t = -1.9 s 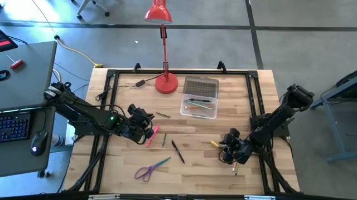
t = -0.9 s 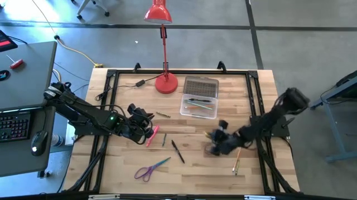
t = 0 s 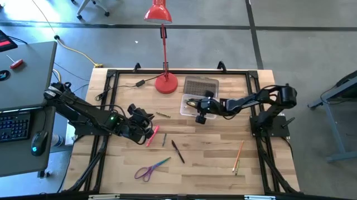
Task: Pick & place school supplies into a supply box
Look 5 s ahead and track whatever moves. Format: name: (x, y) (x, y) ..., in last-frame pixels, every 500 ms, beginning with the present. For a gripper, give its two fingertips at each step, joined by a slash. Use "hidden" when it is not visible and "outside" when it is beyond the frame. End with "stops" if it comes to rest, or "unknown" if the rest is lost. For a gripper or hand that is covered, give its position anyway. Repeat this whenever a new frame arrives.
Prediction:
orange pencil: (238, 156) (238, 156) (238, 156) (238, 156) (238, 156) (238, 155) (232, 151) (216, 136) (205, 112) (202, 111) (201, 111)
robot's right gripper: (194, 107)/(195, 105) (192, 113)/(193, 109) (222, 153)/(219, 149) (238, 161)/(234, 159) (238, 162)/(234, 159) (237, 162)/(233, 160) (228, 163)/(227, 163) (198, 131)/(198, 131) (196, 105)/(196, 105) (195, 109)/(195, 108) (192, 122)/(192, 119)

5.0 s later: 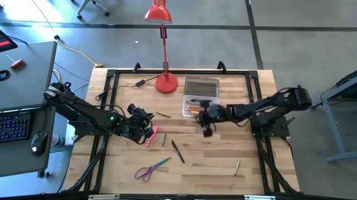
yellow crayon: (238, 168) (238, 168) (238, 168) hidden (210, 156) hidden hidden hidden (196, 105) stops
robot's left gripper: (153, 114)/(154, 116) (153, 114)/(154, 116) (153, 114)/(155, 116) (153, 114)/(155, 116) (153, 114)/(155, 116) (153, 114)/(155, 116) (153, 116)/(155, 118) (153, 113)/(155, 116) (164, 113)/(165, 116) (166, 115)/(166, 117) (169, 114)/(169, 116)
robot's right gripper: (192, 122)/(192, 119) (229, 163)/(228, 162) (239, 167)/(236, 164) (238, 167)/(236, 166) (212, 157)/(212, 157) (195, 109)/(195, 109) (202, 104)/(203, 104) (199, 106)/(200, 103) (191, 111)/(191, 107) (191, 119)/(191, 115) (191, 119)/(191, 115)

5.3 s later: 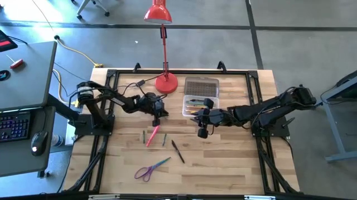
olive brown crayon: (163, 115) hidden hidden hidden hidden hidden (170, 112) (170, 112) hidden hidden hidden
robot's left gripper: (168, 115)/(168, 117) (173, 108)/(173, 110) (168, 109)/(167, 114) (166, 116)/(165, 120) (168, 115)/(168, 119) (176, 114)/(175, 118) (175, 106)/(174, 110) (177, 111)/(176, 114) (176, 115)/(175, 118) (175, 114)/(174, 117) (177, 113)/(177, 114)

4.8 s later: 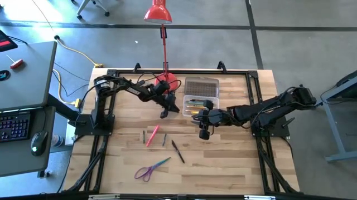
olive brown crayon: hidden hidden (193, 110) (204, 108) stops
robot's left gripper: (176, 115)/(176, 116) (178, 111)/(178, 111) (196, 110)/(196, 112) (205, 109)/(205, 111) (204, 107)/(204, 110) (199, 98)/(199, 103) (172, 80)/(173, 85) (166, 78)/(168, 83) stops
robot's right gripper: (192, 121)/(192, 118) (192, 121)/(192, 118) (192, 124)/(193, 120) (196, 133)/(196, 129) (199, 132)/(200, 128) (196, 138)/(197, 134) (180, 144)/(181, 140) (176, 146)/(178, 143) (176, 150)/(176, 146) (177, 149)/(178, 146) (181, 147)/(181, 146)

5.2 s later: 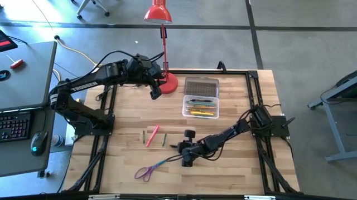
black pen: (182, 148) (199, 130) (201, 113) (201, 109) (200, 109) (200, 109) hidden hidden (200, 109) (200, 109) hidden
teal crayon: (164, 140) (164, 140) (164, 140) (164, 140) (164, 140) (164, 140) (170, 136) (175, 132) (185, 118) hidden hidden
robot's left gripper: (164, 77)/(166, 82) (164, 77)/(166, 82) (163, 80)/(165, 85) (155, 93)/(157, 97) (142, 113)/(145, 117) stops
robot's right gripper: (181, 146)/(182, 145) (194, 118)/(194, 118) (198, 109)/(198, 109) (198, 108)/(199, 105) (180, 129)/(179, 125) (166, 144)/(164, 141) (166, 141)/(164, 139) (170, 137)/(170, 137) (188, 109)/(188, 109) (195, 105)/(195, 104) (176, 110)/(176, 107)

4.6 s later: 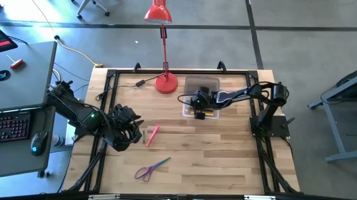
pink highlighter: (153, 136) (153, 136) (153, 136) (153, 136) (153, 134) (157, 131) (173, 119) (202, 103) (203, 107) stops
robot's left gripper: (141, 116)/(144, 120) (141, 116)/(144, 120) (141, 115)/(144, 120) (141, 116)/(144, 120) (140, 116)/(143, 120) (140, 116)/(143, 120) (136, 116)/(139, 120) (127, 117)/(131, 119) (131, 131)/(134, 134) (121, 135)/(125, 138) (115, 130)/(119, 132)
robot's right gripper: (194, 104)/(195, 102) (172, 116)/(172, 113) (160, 135)/(159, 132) (153, 135)/(151, 133) (158, 134)/(157, 132) (160, 133)/(160, 132) (177, 116)/(177, 115) (203, 104)/(203, 103) (205, 112)/(205, 112) (204, 110)/(205, 106) (204, 110)/(205, 106)

